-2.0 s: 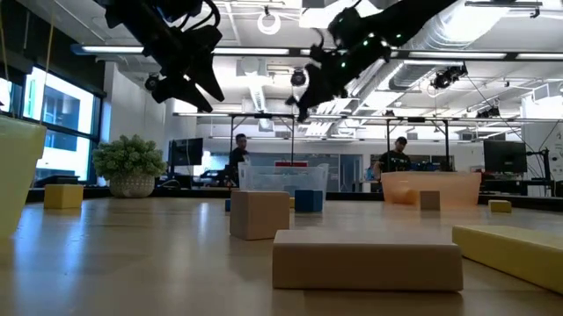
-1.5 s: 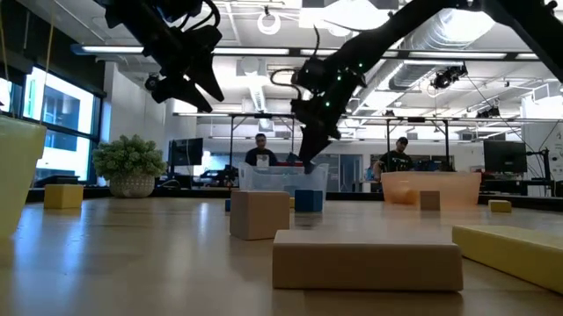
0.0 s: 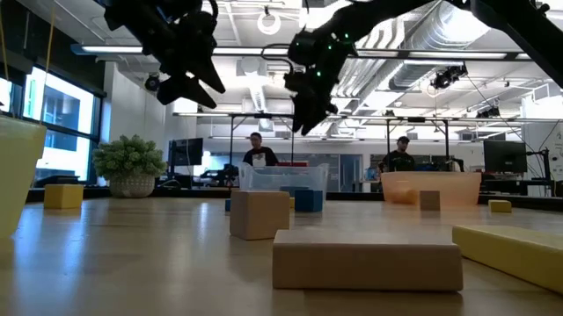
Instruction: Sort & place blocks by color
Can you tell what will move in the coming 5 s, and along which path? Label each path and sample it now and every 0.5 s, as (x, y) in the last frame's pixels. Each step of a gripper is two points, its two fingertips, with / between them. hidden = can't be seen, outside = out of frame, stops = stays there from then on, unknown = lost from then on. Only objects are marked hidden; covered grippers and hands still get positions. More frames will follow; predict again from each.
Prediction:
yellow cube: (63, 197) (63, 197) (63, 197) (63, 197) (63, 197) (63, 197) (63, 197) (63, 197) (67, 195) (92, 174) (164, 90)
robot's left gripper: (215, 106)/(223, 94) (196, 113)/(202, 100) (172, 120)/(175, 109) (162, 123)/(163, 113) (104, 132)/(108, 129) (65, 142)/(80, 145) (54, 168)/(71, 171) (53, 192)/(72, 194) (61, 192)/(73, 194) (93, 175)/(101, 173) (162, 93)/(167, 82)
robot's right gripper: (293, 131)/(301, 134) (291, 104)/(300, 109) (313, 92)/(322, 94) (327, 73)/(334, 76) (330, 61)/(335, 65) (334, 59)/(336, 65) (333, 60)/(335, 65) (332, 61)/(335, 66) (331, 64)/(334, 68) (327, 66)/(331, 72) (294, 56)/(299, 68)

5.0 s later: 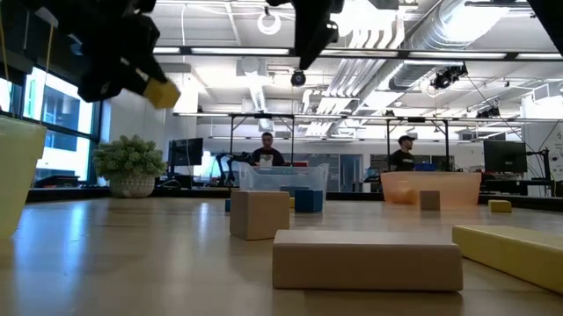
yellow cube: (162, 93) (187, 43) (197, 31) (205, 21) (209, 16) (210, 15) (210, 16) (221, 27) (253, 56) (308, 80) (337, 95)
robot's left gripper: (160, 97)/(166, 86) (187, 50)/(189, 36) (201, 30)/(202, 16) (206, 26)/(207, 12) (207, 22)/(208, 9) (207, 23)/(208, 10) (207, 23)/(208, 10) (207, 25)/(208, 9) (207, 32)/(209, 6) (208, 32)/(209, 9) (213, 45)/(215, 24)
robot's right gripper: (297, 57)/(302, 69) (248, 38)/(253, 50) (228, 30)/(231, 35) (221, 27)/(225, 33) (216, 24)/(222, 29) (215, 23)/(220, 27) (208, 11)/(212, 16) (211, 16)/(215, 20) (247, 52)/(250, 55) (307, 81)/(310, 81) (336, 96)/(339, 94)

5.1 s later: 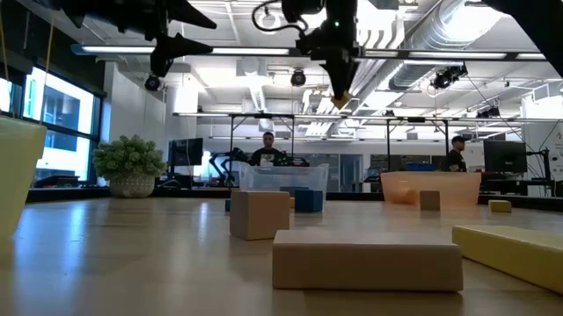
yellow cube: (341, 99) (359, 111) (389, 144) (412, 168) (421, 177) hidden hidden hidden hidden hidden hidden
robot's left gripper: (213, 49)/(217, 30) (209, 58)/(215, 41) (204, 63)/(211, 48) (202, 66)/(209, 51) (198, 68)/(206, 55) (196, 70)/(205, 56) (197, 69)/(205, 56) stops
robot's right gripper: (340, 101)/(343, 99) (357, 113)/(361, 111) (386, 147)/(390, 144) (405, 170)/(411, 169) (415, 180)/(422, 180) (411, 180)/(426, 180) (408, 147)/(422, 148) (423, 125)/(436, 131) (460, 108)/(465, 115) (522, 88)/(504, 100) outside

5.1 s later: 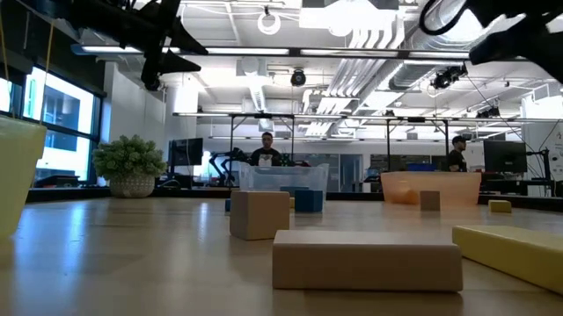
long blue block: hidden hidden hidden hidden hidden hidden (387, 111) (336, 89) (324, 83) (312, 76) (301, 83)
robot's left gripper: (200, 67)/(207, 53) (200, 66)/(207, 53) (200, 66)/(207, 53) (200, 67)/(207, 53) (200, 67)/(207, 53) (202, 66)/(208, 48) (206, 59)/(210, 41) (231, 54)/(234, 40) (252, 72)/(259, 53) (267, 83)/(274, 64) (273, 81)/(281, 62)
robot's right gripper: outside outside outside outside outside outside (384, 118)/(386, 120) (339, 98)/(341, 99) (328, 87)/(329, 86) (318, 85)/(318, 83) (310, 101)/(310, 99)

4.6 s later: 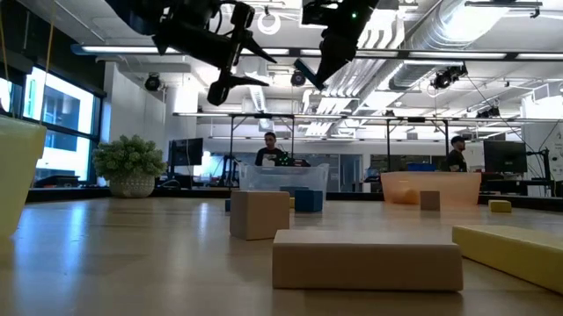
long blue block: (310, 75) (299, 86) (286, 90) (277, 90) (275, 92) (274, 96) (267, 101) (261, 107) (261, 116) (271, 146) (271, 162)
robot's left gripper: (268, 83)/(276, 63) (273, 82)/(281, 62) (269, 89)/(278, 70) (264, 96)/(274, 80) (267, 91)/(270, 87) (266, 94)/(268, 91) (251, 103)/(253, 101) (242, 101)/(243, 99) (253, 115)/(254, 114) (265, 141)/(267, 141) (264, 159)/(266, 158)
robot's right gripper: (316, 86)/(316, 84) (306, 100)/(307, 98) (292, 103)/(292, 101) (283, 100)/(284, 98) (282, 99)/(282, 97) (283, 99)/(284, 95) (295, 86)/(299, 81) (285, 79)/(293, 80) (283, 78)/(293, 81) stops

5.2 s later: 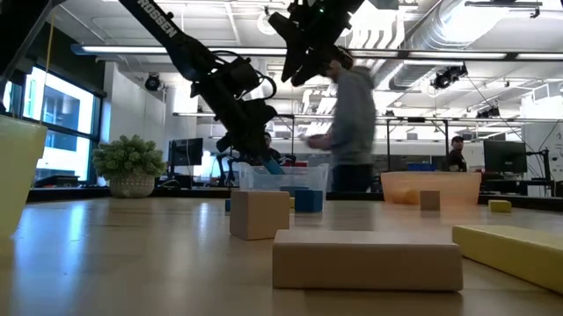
flat yellow block: (500, 206) (500, 206) (500, 206) (500, 206) (500, 206) (500, 206) (500, 206) (501, 206) (498, 203) (468, 172) (425, 125)
robot's left gripper: (263, 159)/(267, 158) (264, 154)/(269, 152) (270, 99)/(274, 94) (263, 75)/(266, 70) stops
robot's right gripper: (282, 82)/(292, 85) (297, 96)/(307, 100) (320, 99)/(330, 106) (389, 109)/(402, 112) (461, 151)/(469, 145) (474, 174)/(503, 168) (490, 196)/(530, 192) (488, 205)/(528, 205) (499, 210)/(511, 211) (443, 170)/(452, 170) (413, 123)/(420, 122)

